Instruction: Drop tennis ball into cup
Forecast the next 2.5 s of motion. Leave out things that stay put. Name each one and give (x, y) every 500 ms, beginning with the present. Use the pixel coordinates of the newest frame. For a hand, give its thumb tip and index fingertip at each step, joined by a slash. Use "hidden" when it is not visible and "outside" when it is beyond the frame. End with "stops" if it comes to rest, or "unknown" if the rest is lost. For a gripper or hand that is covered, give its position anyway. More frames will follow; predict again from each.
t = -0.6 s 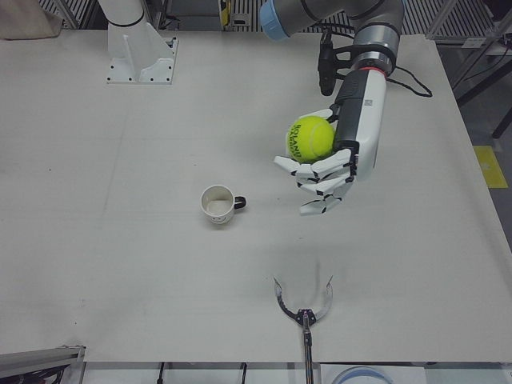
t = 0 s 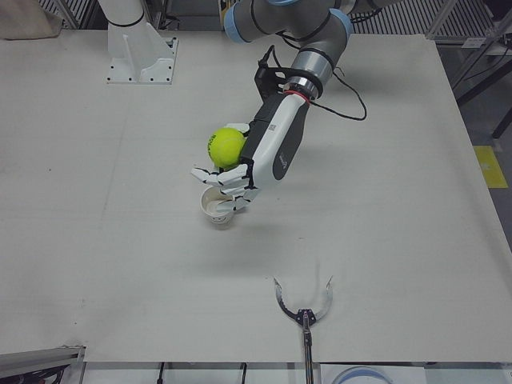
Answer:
yellow tennis ball: (227, 147) (216, 152) (205, 157) (195, 161) hidden hidden
white robot hand: (214, 140)/(191, 171) (200, 141)/(188, 190) (186, 142)/(184, 210) (174, 143)/(181, 227) (172, 139)/(182, 228) (171, 136)/(184, 228)

